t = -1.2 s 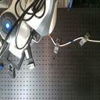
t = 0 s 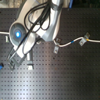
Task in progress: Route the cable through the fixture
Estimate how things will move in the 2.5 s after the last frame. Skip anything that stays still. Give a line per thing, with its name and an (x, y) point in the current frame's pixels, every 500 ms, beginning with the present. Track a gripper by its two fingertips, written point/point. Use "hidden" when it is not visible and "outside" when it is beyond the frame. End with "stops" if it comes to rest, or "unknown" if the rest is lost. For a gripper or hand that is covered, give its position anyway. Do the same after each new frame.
white cable with colored bands: (51, 37) (51, 36) (52, 36) stops
robot's right gripper: (34, 40)/(35, 40) (34, 37)/(34, 37) (33, 37)/(34, 37) (32, 34)/(33, 34) (31, 34)/(31, 34) (32, 34)/(33, 34)

